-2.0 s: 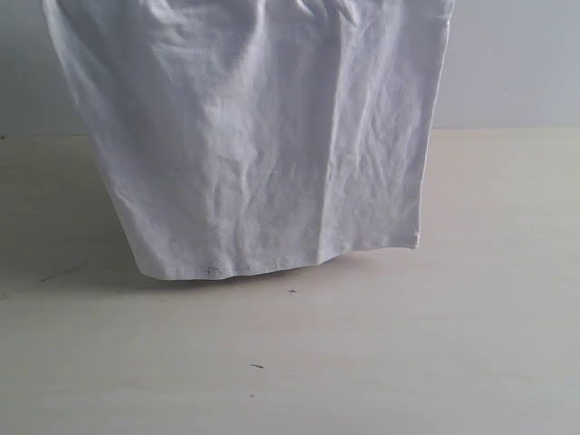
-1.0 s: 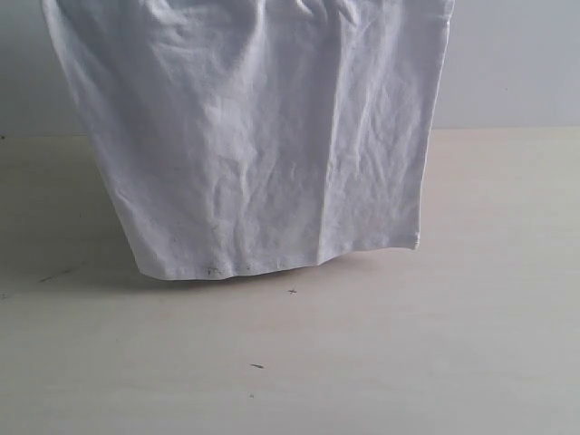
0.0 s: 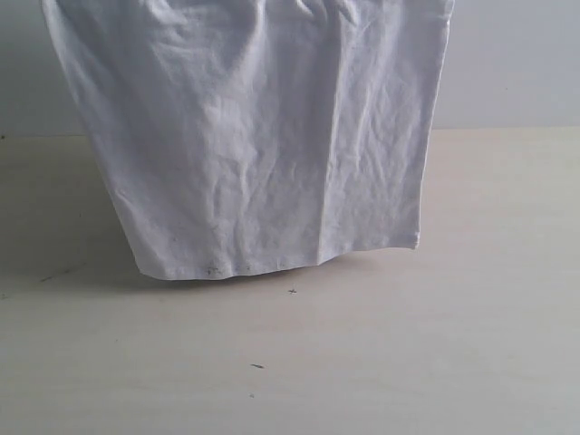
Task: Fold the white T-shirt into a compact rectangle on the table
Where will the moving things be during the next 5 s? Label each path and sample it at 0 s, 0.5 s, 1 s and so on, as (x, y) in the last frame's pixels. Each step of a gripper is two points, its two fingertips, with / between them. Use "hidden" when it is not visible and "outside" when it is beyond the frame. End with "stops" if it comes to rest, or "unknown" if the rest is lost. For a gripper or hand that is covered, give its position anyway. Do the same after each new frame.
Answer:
robot's left gripper: outside outside outside (26, 205)/(26, 205) (59, 251)/(70, 247) (49, 253)/(81, 244) (48, 252)/(81, 243) (42, 248)/(75, 239) stops
robot's right gripper: outside outside outside outside (490, 251)/(490, 251) (463, 238)/(466, 236) (435, 251)/(470, 223) (441, 232)/(441, 232) (426, 251)/(426, 251) (415, 263)/(435, 240) (405, 259)/(428, 224)

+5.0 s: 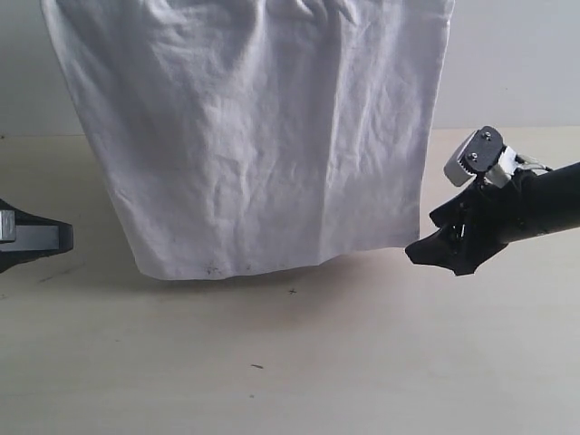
white T-shirt with red lettering: (258, 118) (258, 118) (252, 122) (245, 127) (258, 100) (338, 61) (417, 23) (458, 26) (542, 16) (504, 97) (500, 125)
dark wicker basket: hidden hidden hidden hidden (245, 125) (245, 125) (245, 125) (268, 135) (280, 139) (281, 140) (319, 128)
robot's left gripper: (41, 247)/(75, 239) (39, 250)/(74, 242) (39, 250)/(73, 243) (48, 256)/(80, 248) (100, 294)/(116, 286) (110, 288)/(119, 280) (111, 286)/(119, 278) (111, 286)/(119, 279) (111, 284)/(119, 279) (228, 260)/(230, 261) (303, 177)/(328, 173)
robot's right gripper: (405, 259)/(428, 224) (387, 247)/(406, 217) (377, 219)/(378, 218) (402, 159)/(402, 158) outside outside outside stops

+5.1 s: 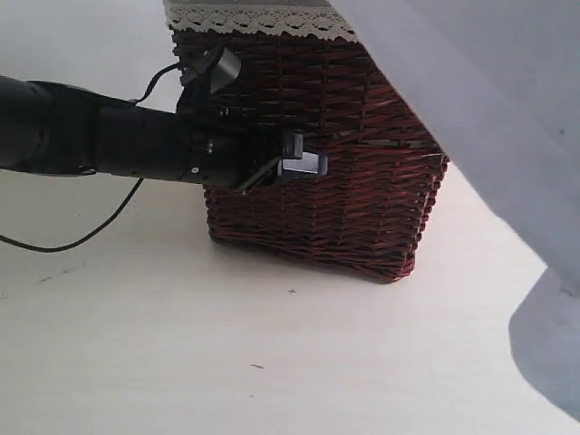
white T-shirt with red lettering: (503, 127) (453, 181) (426, 145) (426, 140) (426, 143) (426, 139) (394, 178) (340, 248) (286, 337) (289, 339) (292, 340)
robot's left gripper: (301, 168)/(326, 164) (272, 70)/(293, 61) outside (6, 30)/(16, 68) (88, 19)/(134, 130) (200, 27)/(211, 51) outside outside outside/(24, 125) (36, 119)/(65, 150) (47, 128)/(74, 159)

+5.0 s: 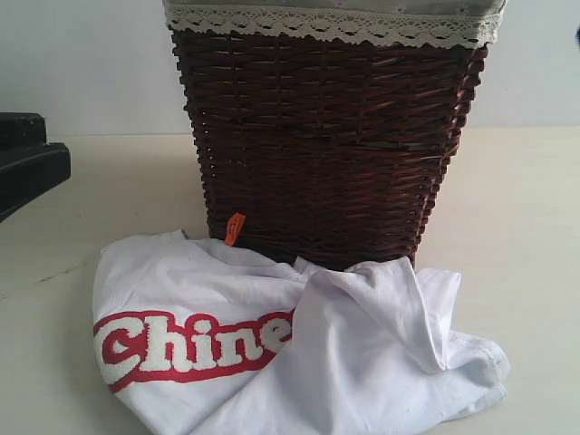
white T-shirt with red lettering: (292, 340) (292, 340) (292, 340) (292, 340) (292, 340) (292, 341) (294, 336) (283, 302) (249, 295) (249, 295) (226, 288)
dark wicker basket: (328, 125) (319, 120) (296, 109) stops
robot's left gripper: (47, 128)/(74, 159) (53, 133)/(79, 164) (62, 142)/(87, 172) (153, 241)/(171, 262) (187, 284)/(202, 304) (164, 218)/(186, 237) (176, 274)/(195, 290) (121, 262)/(123, 264) (37, 212)/(71, 224) (72, 223)/(110, 237) (93, 227)/(129, 242)
robot's right gripper: outside (465, 190)/(468, 189) (416, 146)/(418, 146) (480, 253)/(482, 252) (407, 259)/(425, 253) (386, 281)/(429, 272) (403, 335)/(408, 333) (455, 231)/(461, 229) (466, 212)/(522, 193) (423, 343)/(469, 331) (424, 258)/(429, 257)

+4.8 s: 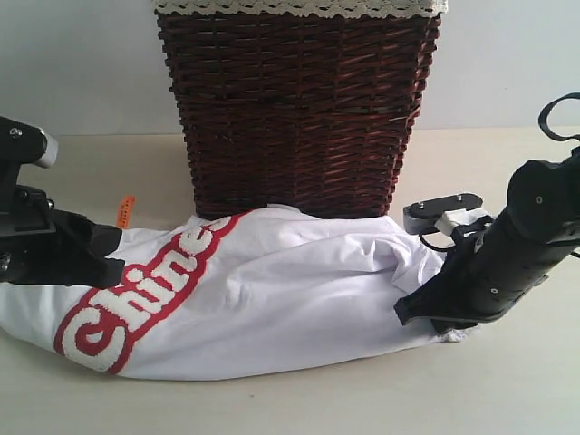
white T-shirt with red lettering: (240, 295) (204, 276) (263, 295) (267, 290) (265, 290) (265, 290) (272, 286) (281, 281) (294, 301) (302, 318) (299, 319)
robot's left gripper: (83, 225)/(120, 239) (98, 243)/(133, 259) (87, 309)/(118, 336) (99, 325)/(115, 336) (98, 252)/(99, 252) (57, 249)/(58, 250) (58, 249)/(59, 250) (62, 250)/(62, 250) (77, 213)/(103, 226) (130, 201)/(160, 218) (166, 190)/(192, 206)
robot's right gripper: (434, 334)/(438, 332) (412, 174)/(419, 174) (389, 198)/(435, 193) (378, 213)/(424, 209) (402, 330)/(437, 312) (420, 287)/(462, 271) (399, 291)/(437, 277) (434, 148)/(436, 148) (545, 209)/(546, 208) (519, 320)/(520, 318) (511, 345)/(512, 344)

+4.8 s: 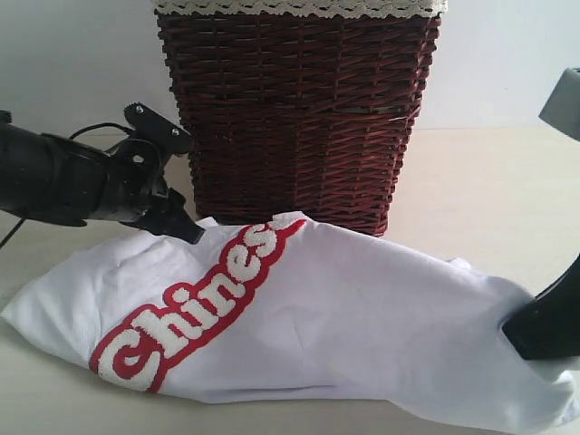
white T-shirt with red lettering: (299, 319) (299, 319) (299, 319) (299, 319) (299, 319) (299, 319) (299, 319) (294, 296) (285, 256) (252, 166) (264, 174)
robot's left gripper: (153, 195)/(179, 213) (172, 197)/(193, 207) (173, 217)/(187, 227) (155, 142)/(156, 142) (200, 174)/(201, 174) (156, 219)/(169, 218) (184, 224)/(206, 228) (208, 229)/(214, 230) (159, 152)/(160, 152) outside outside
robot's right gripper: (513, 344)/(514, 343) (511, 345)/(512, 344) (511, 345)/(512, 344) (510, 345)/(511, 344) (510, 345)/(511, 344) (506, 346)/(507, 344) (505, 346)/(506, 344) (505, 346)/(506, 344) (524, 324)/(525, 322) outside outside

